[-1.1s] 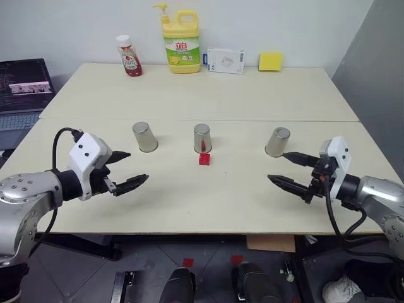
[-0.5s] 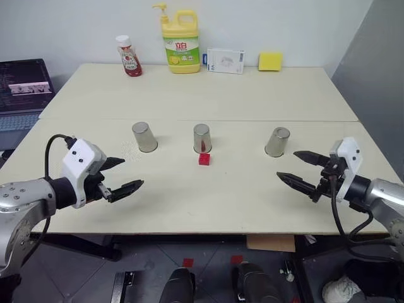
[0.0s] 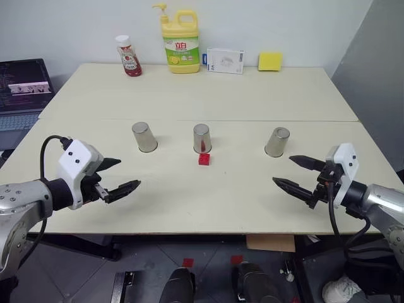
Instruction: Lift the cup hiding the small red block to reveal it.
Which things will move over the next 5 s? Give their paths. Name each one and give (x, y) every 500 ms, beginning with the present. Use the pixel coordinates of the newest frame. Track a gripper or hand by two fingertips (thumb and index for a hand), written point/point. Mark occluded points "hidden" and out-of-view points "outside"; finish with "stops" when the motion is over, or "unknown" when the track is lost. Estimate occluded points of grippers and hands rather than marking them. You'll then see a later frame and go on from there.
steel cup: (202, 138) (201, 136) (198, 126) (183, 126) (137, 136) (138, 136) (138, 136) (139, 136) (127, 135) (106, 134) (102, 139)
steel cup: (145, 137) (145, 137) (145, 137) (157, 137) (204, 139) stops
small red block: (204, 159) (204, 159) (204, 159) hidden hidden hidden hidden hidden hidden (145, 141) (144, 142)
left gripper: (121, 161)/(141, 182) (120, 164)/(139, 184) (116, 167)/(136, 186) (117, 162)/(137, 181) (117, 150)/(138, 167) (110, 135)/(133, 145) (124, 126)/(144, 134) (133, 126)/(152, 132) (122, 125)/(139, 129) (98, 122)/(116, 126) (93, 118)/(117, 123)
right gripper: (288, 157)/(272, 179) (289, 157)/(272, 178) (289, 155)/(274, 176) (287, 154)/(272, 176) (279, 152)/(264, 174) (250, 150)/(238, 176) (241, 148)/(229, 174) (240, 148)/(229, 173) (240, 148)/(229, 173) (241, 148)/(229, 173) (245, 144)/(232, 169)
hand on the left: outside outside outside (144, 132)/(151, 149) (182, 127)/(184, 147) outside outside outside outside outside outside
hand on the right: outside (309, 111)/(304, 105) (201, 129)/(188, 124) (190, 128)/(176, 119) (152, 131)/(132, 115) outside outside outside outside outside outside

